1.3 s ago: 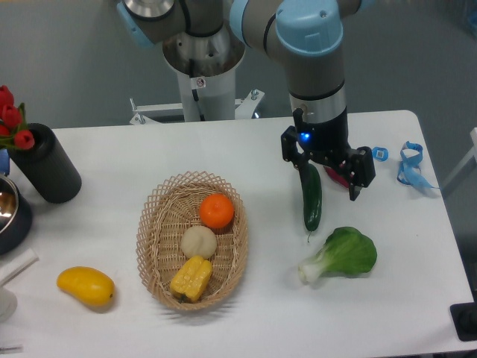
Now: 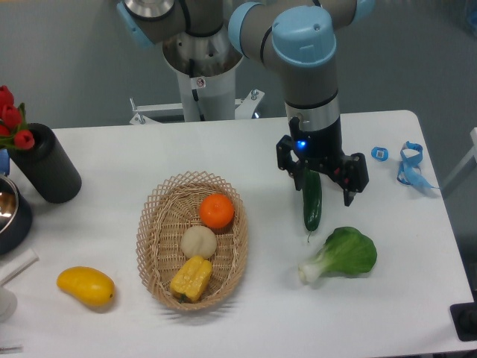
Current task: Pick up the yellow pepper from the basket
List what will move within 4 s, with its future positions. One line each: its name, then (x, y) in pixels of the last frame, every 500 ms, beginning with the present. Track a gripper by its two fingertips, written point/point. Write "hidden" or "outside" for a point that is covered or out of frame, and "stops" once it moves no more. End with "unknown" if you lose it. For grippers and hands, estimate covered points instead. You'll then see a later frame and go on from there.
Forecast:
yellow pepper: (192, 278) (192, 278) (192, 278) (192, 278) (192, 278) (191, 278) (186, 279) (189, 281) (229, 278)
gripper: (348, 202)/(303, 187) (327, 215)/(279, 203) (271, 234)/(225, 225) (233, 259)/(191, 244) (213, 281)/(175, 263) (209, 284)/(172, 266) (202, 283)/(175, 270) (198, 283)/(181, 275) (236, 280)/(217, 273)

